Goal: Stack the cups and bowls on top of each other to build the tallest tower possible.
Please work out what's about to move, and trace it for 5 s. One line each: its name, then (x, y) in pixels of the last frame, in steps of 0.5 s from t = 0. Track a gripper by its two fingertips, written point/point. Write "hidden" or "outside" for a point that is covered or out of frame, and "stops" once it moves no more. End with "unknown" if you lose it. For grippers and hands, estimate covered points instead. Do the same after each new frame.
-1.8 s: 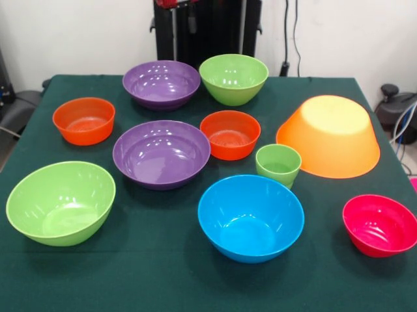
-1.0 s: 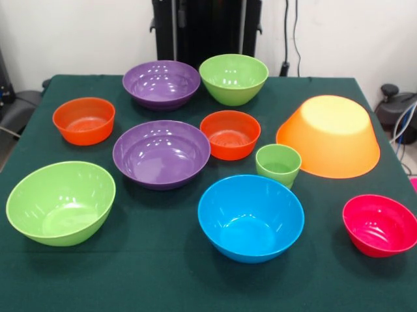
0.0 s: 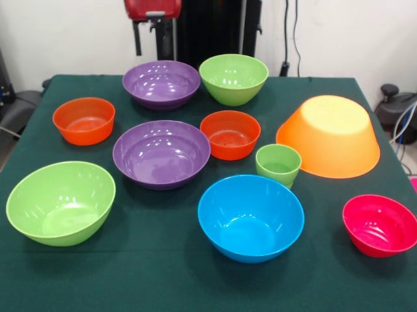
shallow purple bowl: (162, 155) (162, 155) (162, 155) (162, 155) (162, 155) (162, 155) (162, 155) (162, 155) (162, 155) (158, 153) (152, 151)
gripper: (167, 54)/(148, 55) (154, 71)/(133, 72) (154, 86)/(134, 89) (159, 103)/(139, 106) (144, 125)/(122, 129) (140, 149)/(118, 154) (136, 157)/(114, 162) (128, 164)/(106, 169) (128, 169)/(107, 175) (135, 179)/(114, 185) (133, 186)/(113, 192)

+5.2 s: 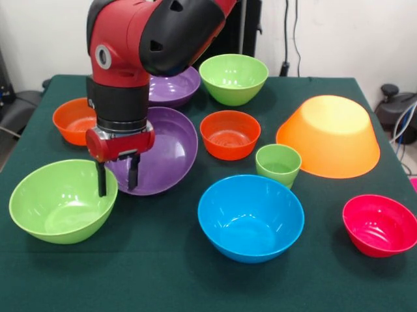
gripper: (132, 187)/(112, 193) (128, 185)/(107, 191) (125, 173)/(102, 177) (123, 169)/(98, 172) (127, 181)/(101, 183) (132, 194)/(106, 196) (130, 206)/(104, 207) (127, 209)/(102, 210) (125, 206)/(99, 206) (130, 202)/(104, 203) (130, 201)/(103, 202)

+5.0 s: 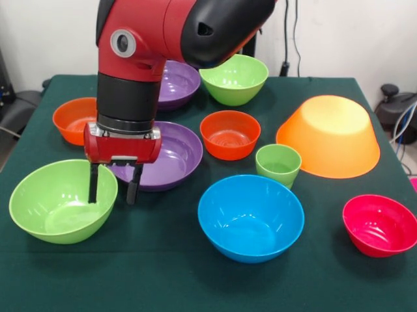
green plastic bowl: (63, 201) (63, 201) (63, 201) (63, 201) (64, 202) (67, 203) (69, 204) (69, 205) (73, 206) stops
gripper: (130, 201)/(102, 202) (127, 201)/(100, 201) (127, 203)/(100, 203) (128, 205)/(104, 206) (117, 206)/(116, 206) (119, 208)/(119, 208) (122, 208)/(122, 208) (126, 198)/(126, 198) (140, 172)/(140, 172) (133, 139)/(133, 139) (133, 134)/(129, 133)

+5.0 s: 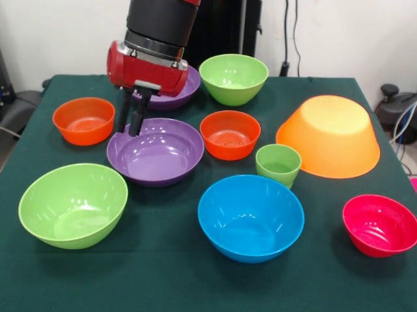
gripper: (132, 134)/(130, 133) (144, 130)/(115, 125) (140, 123)/(111, 116) (140, 109)/(111, 102) (164, 105)/(136, 100) (160, 120)/(133, 117) (152, 129)/(125, 126) (156, 146)/(130, 143) (158, 155)/(134, 154) (164, 161)/(142, 164) (167, 167)/(144, 171)

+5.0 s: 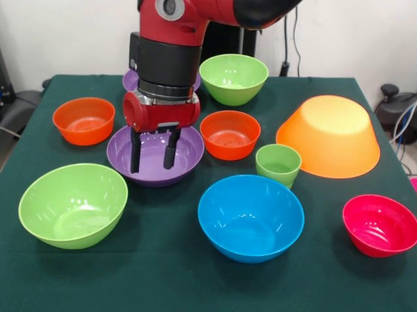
green plastic bowl: (73, 206) (73, 206) (73, 206) (76, 204) (81, 201) (75, 203) (56, 211) stops
gripper: (167, 167)/(144, 171) (153, 170)/(129, 174) (128, 178)/(101, 180) (127, 191)/(101, 189) (134, 196)/(108, 193) (135, 194)/(110, 190) (158, 157)/(131, 153) (195, 132)/(166, 130) (163, 149)/(134, 146) (144, 161)/(116, 158) (152, 178)/(126, 175)

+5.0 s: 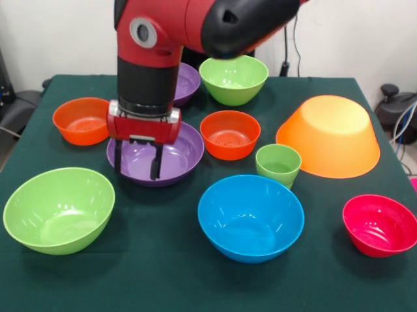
gripper: (153, 179)/(127, 176) (155, 192)/(131, 190) (143, 183)/(119, 180) (133, 175)/(108, 171) (134, 139)/(110, 133) (140, 121)/(115, 115) (148, 126)/(121, 124) (152, 135)/(126, 136) (158, 143)/(131, 145) (163, 148)/(136, 150) (150, 145)/(123, 147)

